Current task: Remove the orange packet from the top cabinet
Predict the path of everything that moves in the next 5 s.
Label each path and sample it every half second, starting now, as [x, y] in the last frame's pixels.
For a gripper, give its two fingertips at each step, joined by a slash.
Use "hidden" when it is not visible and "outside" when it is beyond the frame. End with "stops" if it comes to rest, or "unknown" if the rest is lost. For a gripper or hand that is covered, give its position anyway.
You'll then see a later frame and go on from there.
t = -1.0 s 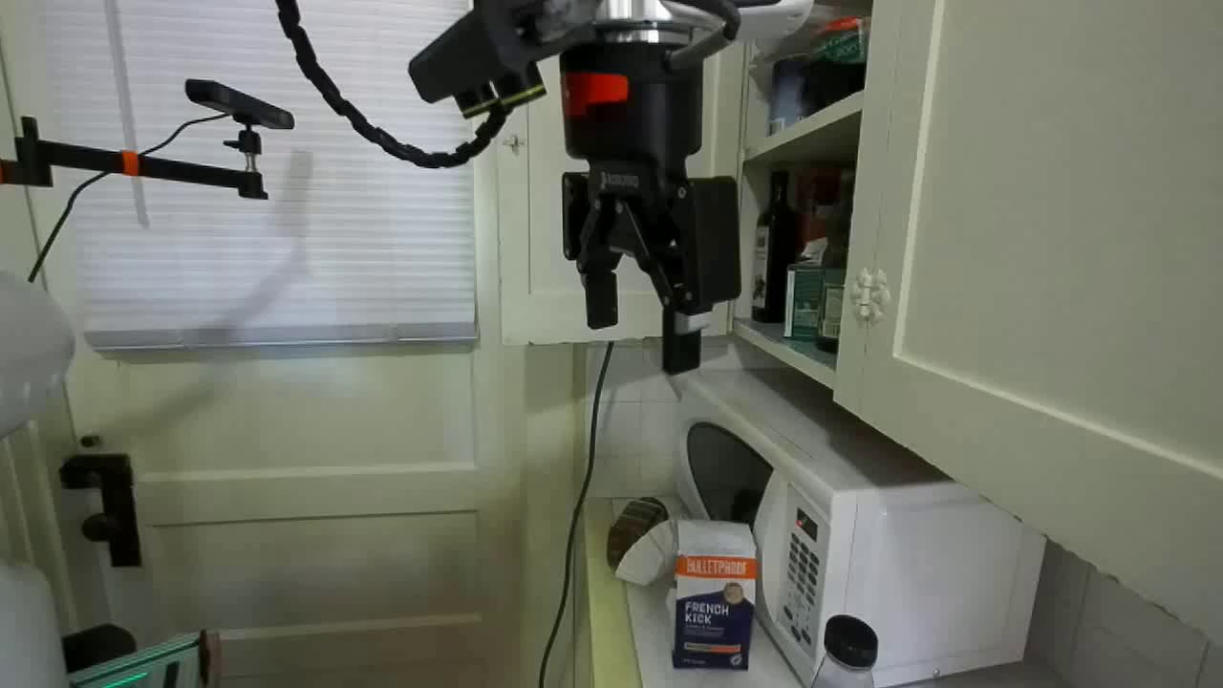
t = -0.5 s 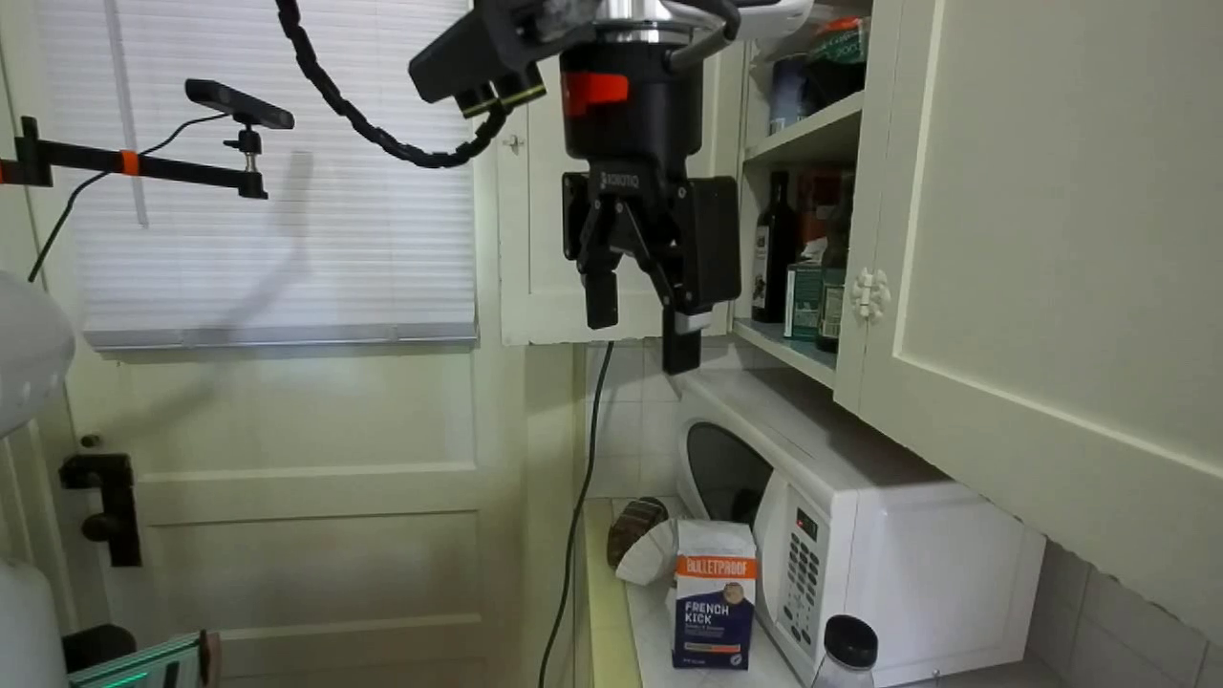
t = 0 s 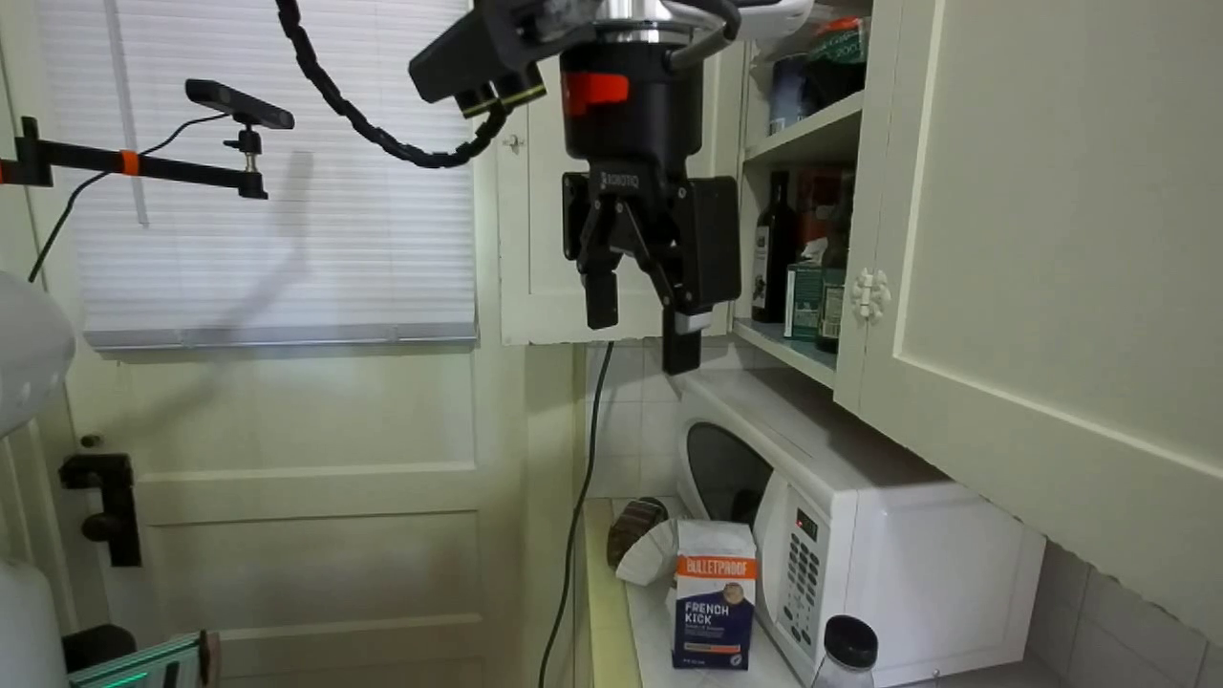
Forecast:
gripper: [683, 373]/[608, 333] [683, 373]/[608, 333] [683, 373]/[608, 333] [683, 373]/[608, 333] [704, 278]/[629, 264] [717, 101]/[654, 128] outside/[666, 4] outside outside outside outside

